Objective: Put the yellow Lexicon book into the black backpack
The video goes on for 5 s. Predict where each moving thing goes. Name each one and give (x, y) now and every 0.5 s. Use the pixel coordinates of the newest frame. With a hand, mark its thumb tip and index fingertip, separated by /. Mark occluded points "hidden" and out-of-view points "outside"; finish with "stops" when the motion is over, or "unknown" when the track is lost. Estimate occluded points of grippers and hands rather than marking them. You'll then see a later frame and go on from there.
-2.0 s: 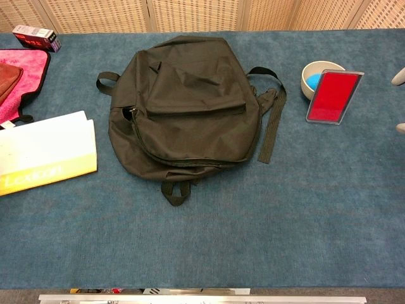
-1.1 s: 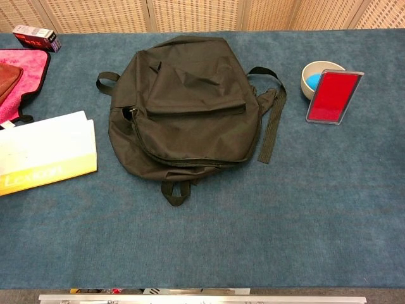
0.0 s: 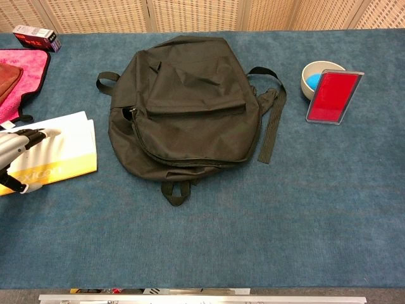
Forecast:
yellow and white Lexicon book: (44, 153) (44, 154) (44, 154) (44, 146) (40, 130) (38, 127) (36, 120) (36, 118) (35, 116) (37, 114) (44, 114)
left robot hand: (41, 185)/(59, 132) (47, 187)/(65, 134) (53, 185)/(70, 134) (51, 173)/(64, 129) (39, 150)/(51, 125) (35, 151)/(41, 136) (32, 139)/(30, 132) (31, 135)/(32, 125) (26, 120)/(28, 112) (18, 109)/(21, 100) (12, 105)/(18, 96)

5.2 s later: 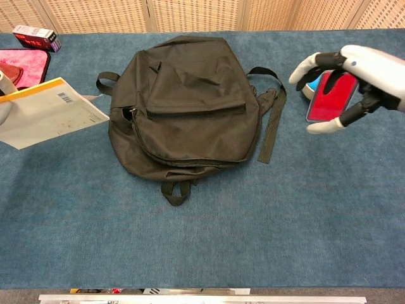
yellow and white Lexicon book: (46, 113) (44, 119) (41, 121) (40, 119) (41, 117) (53, 117) (82, 119) (113, 120) (131, 115) (148, 109) (161, 101)
black backpack: (185, 110) (185, 110) (185, 110) (185, 110) (185, 110) (184, 110) (181, 106) (179, 101) (178, 98) (178, 94) (177, 93)
left robot hand: (9, 103)/(16, 94) (8, 110)/(15, 100) (4, 113)/(11, 102) (1, 111)/(8, 99) (1, 109)/(8, 97) (15, 107)/(23, 97) (50, 108)/(60, 98) (90, 108)/(99, 99) (109, 103)/(118, 93) (127, 97)/(135, 86) (138, 89)/(146, 78)
right robot hand: (308, 129)/(291, 81) (238, 155)/(213, 107) (206, 169)/(178, 120) (198, 147)/(177, 112) (198, 105)/(187, 93) (190, 76)/(187, 64) (175, 49)/(177, 36) (167, 38)/(170, 25) (167, 26)/(169, 15) (166, 17)/(168, 6) (163, 16)/(166, 6)

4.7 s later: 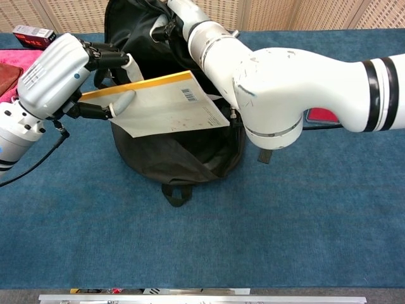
yellow and white Lexicon book: (155, 105) (164, 99) (166, 98) (177, 103) (181, 103) (171, 106) (173, 121) (170, 126) (173, 117) (177, 104) (183, 106)
left robot hand: (134, 93)/(141, 82) (141, 87)/(149, 76) (141, 88)/(149, 78) (153, 88)/(161, 78) (163, 87)/(170, 80) (157, 97)/(162, 89) (160, 117)/(164, 110) (161, 126)/(165, 119) (165, 117)/(168, 108) (167, 98)/(169, 89) (174, 106)/(177, 98)
right robot hand: (163, 16)/(166, 6) (163, 16)/(166, 6) (163, 20)/(165, 8) (166, 23)/(169, 11) (167, 24)/(170, 13) (166, 22)/(170, 10) stops

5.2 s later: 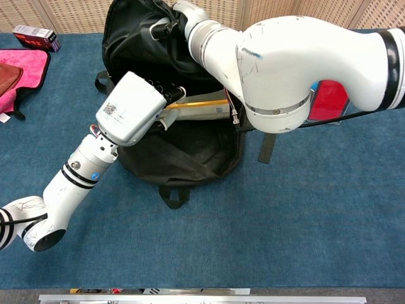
yellow and white Lexicon book: (185, 107) (183, 111) (181, 114) (183, 112) (184, 111) (181, 112) (180, 115) (180, 117) (179, 119) (178, 123) (178, 123)
black backpack: (177, 94) (177, 94) (178, 95) (178, 95) (179, 94) (179, 94) (180, 95) (181, 97) (183, 103) (184, 111) (184, 111)
left robot hand: (177, 111)/(180, 103) (177, 124)/(178, 117) (180, 136)/(183, 125) (183, 130)/(182, 122) (182, 129)/(183, 120) (172, 134)/(179, 118) (156, 135)/(166, 115) (125, 132)/(135, 109) (85, 132)/(95, 105) (65, 129)/(73, 101) (61, 127)/(70, 97)
right robot hand: (167, 20)/(171, 9) (171, 22)/(175, 11) (172, 23)/(177, 13) (174, 23)/(178, 13) (176, 23)/(179, 13) (177, 23)/(181, 13) (180, 23)/(184, 13) (185, 30)/(189, 18) (183, 50)/(187, 33) (156, 100)/(164, 64) (158, 113)/(157, 69)

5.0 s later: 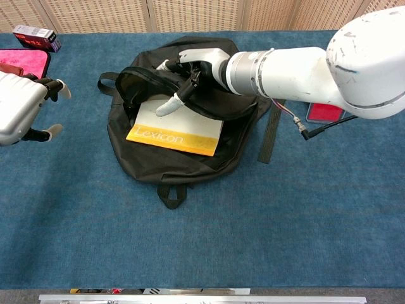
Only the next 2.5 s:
left robot hand: (61, 127)/(70, 97) (60, 128)/(68, 98) (55, 123)/(63, 92) (33, 116)/(37, 83) outside outside
right robot hand: (158, 113)/(157, 69) (159, 125)/(148, 77) (187, 102)/(175, 45) (306, 62)/(300, 3) outside outside

